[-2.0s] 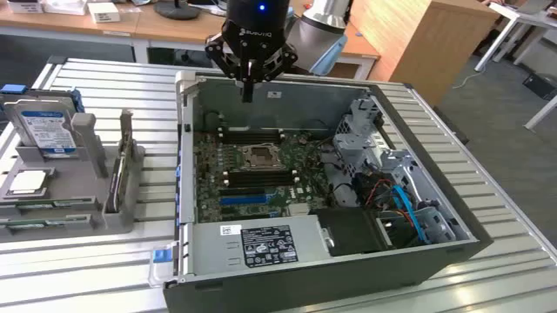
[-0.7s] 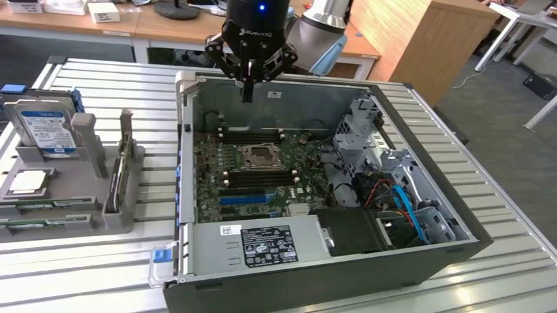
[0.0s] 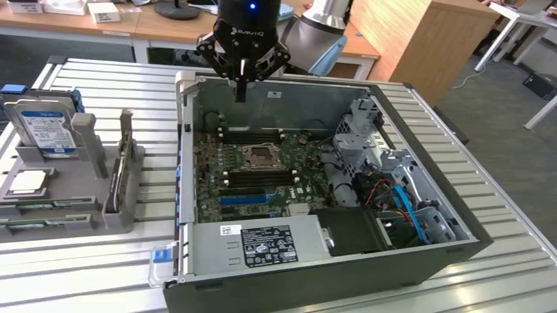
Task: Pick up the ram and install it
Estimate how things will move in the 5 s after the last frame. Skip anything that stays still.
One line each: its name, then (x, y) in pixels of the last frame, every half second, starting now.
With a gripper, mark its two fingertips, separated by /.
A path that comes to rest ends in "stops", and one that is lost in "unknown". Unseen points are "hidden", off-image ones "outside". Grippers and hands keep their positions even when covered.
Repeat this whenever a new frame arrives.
black Robotiq gripper: (238, 102)/(244, 102) (228, 101)/(233, 101) (218, 101)/(223, 101) (207, 101)/(212, 101) (197, 100)/(203, 100) (188, 100)/(193, 100) (179, 100)/(184, 100) (170, 99)/(176, 99) (161, 99)/(167, 99) (153, 99)/(159, 99) (149, 98)/(155, 98)

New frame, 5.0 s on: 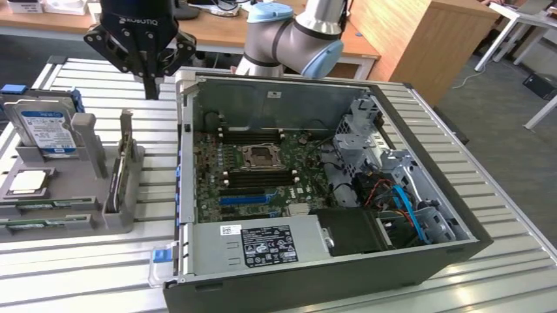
black Robotiq gripper: (149, 98)/(155, 98) (144, 98)/(151, 98) (137, 98)/(143, 98) (128, 98)/(134, 98) (117, 98)/(123, 98) (106, 98)/(112, 98) (95, 98)/(101, 98) (84, 98)/(91, 98) (75, 98)/(81, 98) (65, 99)/(72, 99) (55, 99)/(62, 99)

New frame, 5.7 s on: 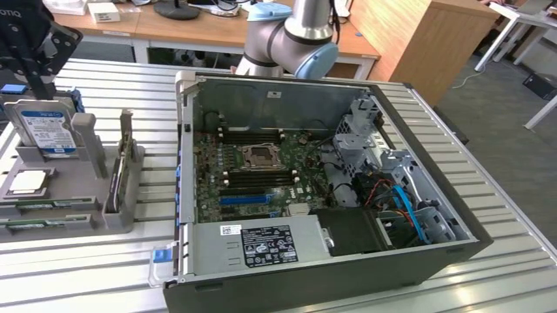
black Robotiq gripper: (42, 99)/(49, 99) (36, 99)/(43, 99) (32, 99)/(39, 99) (31, 99)/(38, 99) (24, 99)/(31, 99) (21, 99)/(27, 98) (19, 100)/(26, 99) (17, 104)/(24, 103) (15, 107)/(22, 106) stops

